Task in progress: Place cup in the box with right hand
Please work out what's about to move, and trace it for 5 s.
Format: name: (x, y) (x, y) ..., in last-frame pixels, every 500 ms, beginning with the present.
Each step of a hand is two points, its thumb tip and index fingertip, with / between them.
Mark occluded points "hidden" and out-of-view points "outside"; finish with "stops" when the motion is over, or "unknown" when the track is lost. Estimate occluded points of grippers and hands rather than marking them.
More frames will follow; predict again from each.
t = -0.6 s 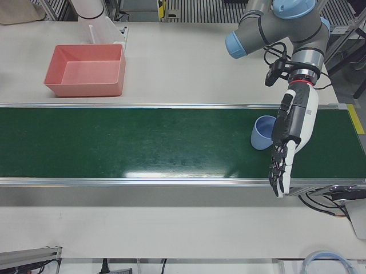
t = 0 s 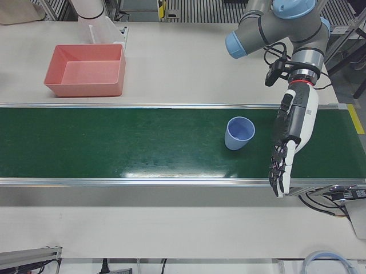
blue plastic cup: (239, 133) (220, 133) (202, 133) (177, 133) (155, 132) (136, 132) (118, 132) (97, 132) (76, 132) (54, 132) (32, 132)

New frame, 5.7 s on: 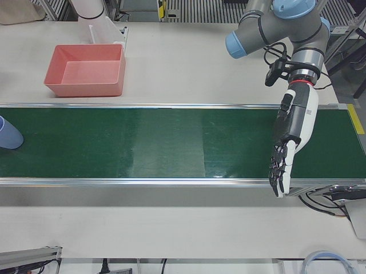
blue plastic cup: (3, 132) hidden hidden hidden hidden hidden hidden hidden (1, 26) (32, 26) (55, 32)
left robot hand: outside outside outside outside outside outside outside outside outside (45, 14)/(47, 38) (60, 20)/(60, 45)

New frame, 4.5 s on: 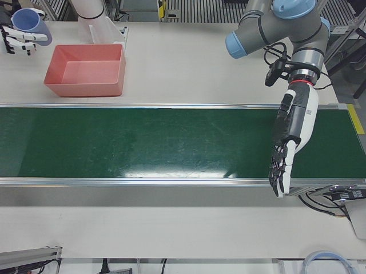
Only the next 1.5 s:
blue plastic cup: (32, 26) (55, 32) (76, 58) (88, 79)
left robot hand: (45, 14)/(47, 38) (60, 20)/(60, 45) (58, 14)/(59, 48) (50, 6)/(54, 48)

